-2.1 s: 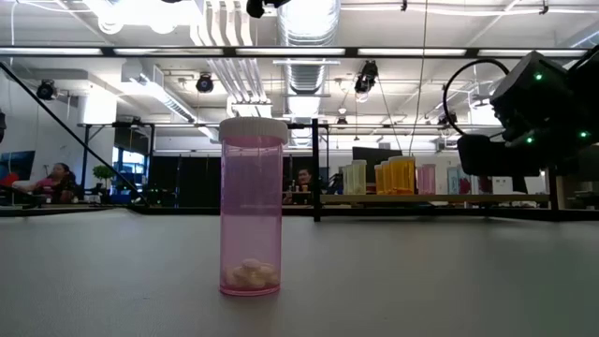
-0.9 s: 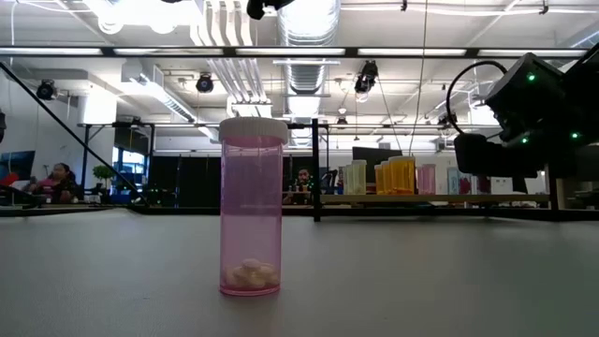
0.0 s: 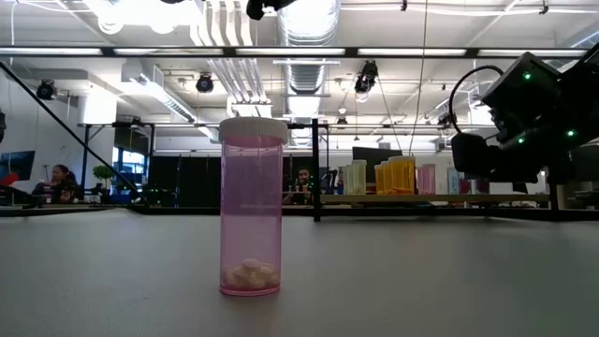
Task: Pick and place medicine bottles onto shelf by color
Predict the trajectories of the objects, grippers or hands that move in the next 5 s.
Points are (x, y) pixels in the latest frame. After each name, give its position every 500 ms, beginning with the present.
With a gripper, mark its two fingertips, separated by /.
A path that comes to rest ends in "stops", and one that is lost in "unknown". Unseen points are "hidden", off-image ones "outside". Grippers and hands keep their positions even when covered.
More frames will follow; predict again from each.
robot's left gripper: outside outside outside outside outside (318, 4)/outside (318, 53)/(332, 32) (317, 35)/outside (220, 79)/(248, 42) (85, 112)/(110, 95) (69, 119)/(89, 110)
robot's right gripper: (467, 177)/(486, 179) (459, 187)/(484, 189) (456, 189)/(483, 194) (479, 189)/(506, 183) (476, 169)/(505, 165) (472, 156)/(506, 159) (434, 87)/(457, 102) (420, 16)/(419, 53) (387, 64)/(360, 80) (294, 69)/(273, 107) (226, 89)/(212, 144)

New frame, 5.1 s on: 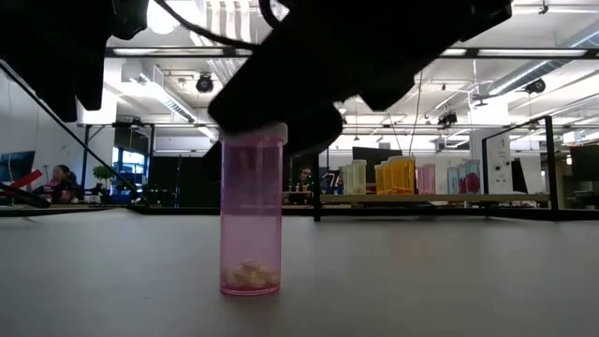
pink medicine bottle with white cap: (252, 206) (252, 206) (298, 194) (335, 178) (368, 162) (401, 146) (424, 145) (439, 151) (443, 158) (446, 163) (447, 167)
robot's left gripper: (68, 121)/(89, 111) (66, 125)/(87, 117) (65, 129)/(86, 122) (133, 99)/(150, 76) outside (211, 26)/(210, 8) (198, 62)/(191, 44) (194, 112)/(191, 99) (188, 83)/(183, 68) (183, 101)/(177, 88) (184, 111)/(179, 99)
robot's right gripper: (218, 102)/(207, 154) (239, 146)/(227, 175) (257, 158)/(248, 172) (361, 131)/(351, 135) (404, 136)/(405, 137) (401, 134)/(408, 136) (414, 140)/(424, 142) (431, 146)/(442, 146) (441, 160)/(452, 161) (438, 154)/(449, 154) (439, 162)/(450, 163)

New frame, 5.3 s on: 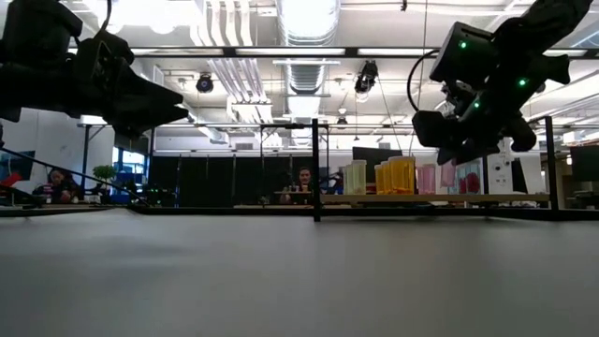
robot's left gripper: (184, 109)/(179, 97) (184, 110)/(179, 98) (184, 110)/(179, 98) (184, 110)/(179, 98) (184, 110)/(179, 98) (184, 110)/(179, 98) (184, 110)/(179, 98) (184, 110)/(179, 98) (184, 110)/(179, 98) (183, 101)/(177, 88) (168, 52)/(160, 33)
robot's right gripper: (440, 163)/(451, 164) (436, 171)/(447, 171) (436, 171)/(447, 172) (430, 174)/(450, 175) (435, 165)/(456, 168) (429, 121)/(445, 130) (437, 87)/(448, 96) (449, 85)/(459, 95) (439, 94)/(448, 107) (442, 108)/(450, 122) (444, 120)/(453, 134)

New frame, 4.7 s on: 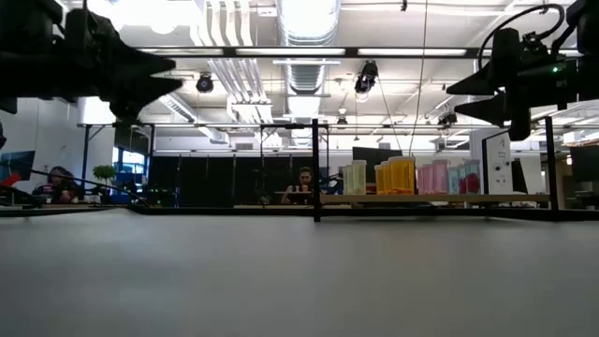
robot's left gripper: (179, 81)/(172, 66) (160, 37)/(150, 16) (143, 14)/outside (144, 15)/outside (156, 31)/(147, 9) (164, 43)/(155, 22) (167, 49)/(159, 29) (169, 53)/(161, 34) stops
robot's right gripper: (442, 109)/(451, 123) (444, 120)/(453, 134) (443, 119)/(448, 132) (446, 133)/(452, 145) stops

